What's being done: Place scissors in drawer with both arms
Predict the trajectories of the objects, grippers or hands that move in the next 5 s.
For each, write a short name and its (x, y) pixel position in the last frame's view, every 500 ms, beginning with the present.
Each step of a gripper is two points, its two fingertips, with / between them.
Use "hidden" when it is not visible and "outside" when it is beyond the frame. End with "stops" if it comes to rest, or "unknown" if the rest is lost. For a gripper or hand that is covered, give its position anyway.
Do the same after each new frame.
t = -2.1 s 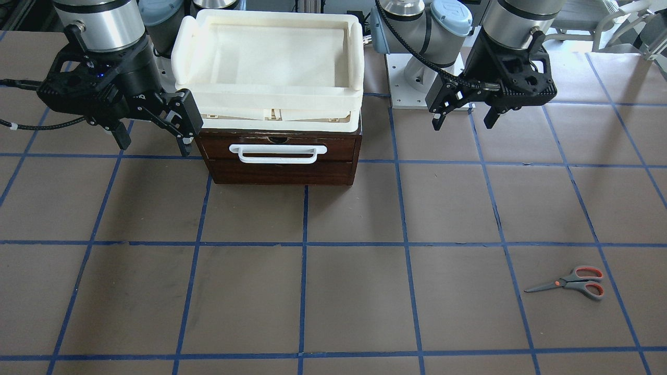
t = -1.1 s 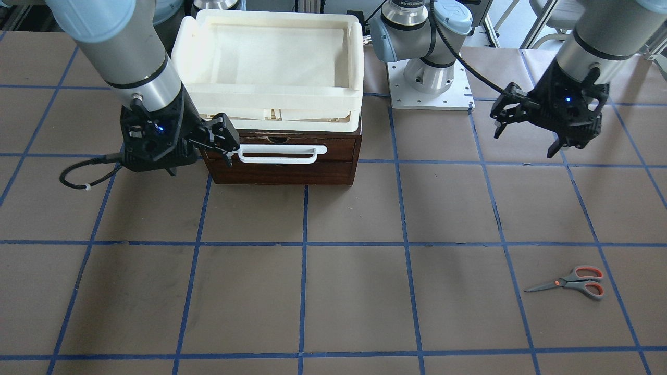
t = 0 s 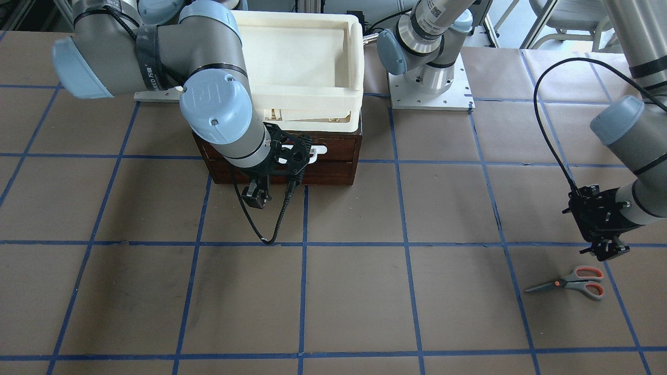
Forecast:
orange-handled scissors: (573, 283) (573, 283) (573, 283) (573, 283) (573, 283) (573, 283) (573, 279) (573, 278) (571, 273) (567, 267) (559, 259)
wooden drawer with white handle: (281, 118) (281, 118) (281, 118) (281, 118) (281, 118) (281, 120) (281, 129) (280, 140) (280, 151) (279, 161) (279, 170)
robot's left gripper: (581, 249)/(564, 212) (573, 269)/(561, 233) (579, 294)/(566, 257) (575, 298)/(562, 261) (572, 300)/(561, 264) (570, 297)/(561, 267) (566, 288)/(562, 275) (567, 285)/(564, 273) (567, 281)/(563, 268) (561, 276)/(558, 263) (552, 269)/(549, 256)
robot's right gripper: (278, 154)/(266, 193) (272, 152)/(271, 192) (275, 146)/(276, 186) (275, 147)/(276, 186) (276, 148)/(276, 185) (278, 161)/(278, 188) (277, 172)/(278, 196) (282, 189)/(282, 214) (283, 201)/(283, 226) (279, 211)/(278, 237) (278, 223)/(277, 250)

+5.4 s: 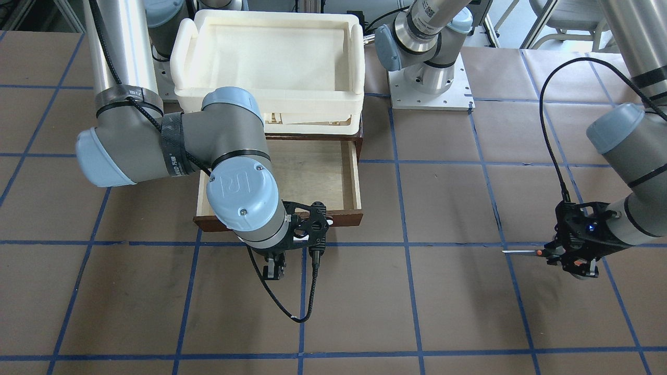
orange-handled scissors: (553, 253) (550, 249) (547, 246) (517, 234) (480, 221) (441, 211) (402, 203) (357, 187) (309, 167) (301, 170) (293, 174)
robot's left gripper: (548, 263)/(545, 249) (546, 257)/(543, 244) (543, 253)/(540, 239) (530, 245)/(528, 231) (490, 230)/(486, 215) (441, 218)/(436, 204) (402, 208)/(398, 193) (351, 192)/(347, 178) (303, 172)/(300, 159) (287, 177)/(285, 164) (290, 180)/(287, 167)
robot's right gripper: (280, 232)/(278, 259) (282, 241)/(280, 268) (281, 236)/(273, 274) (214, 200)/(180, 245) (160, 139)/(103, 165) (156, 111)/(96, 114) (163, 106)/(104, 106) (171, 105)/(113, 106) stops

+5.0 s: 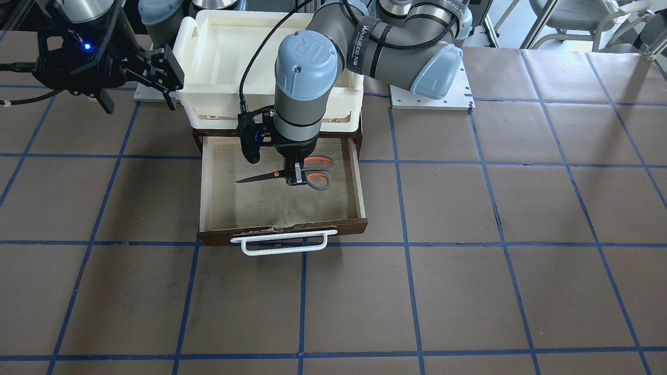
robot's left gripper: (290, 180)/(287, 167) (291, 183)/(289, 170) (292, 184)/(289, 170) (291, 187)/(285, 153) (336, 183)/(321, 144) (439, 172)/(403, 137) (473, 144)/(423, 131) (465, 125)/(414, 122) (463, 122)/(412, 121) (464, 120)/(414, 119) (478, 116)/(426, 116)
robot's right gripper: (172, 106)/(114, 108) (172, 106)/(114, 108) (172, 106)/(114, 108) (172, 107)/(114, 108) (170, 109)/(112, 111) (165, 120)/(104, 121) stops

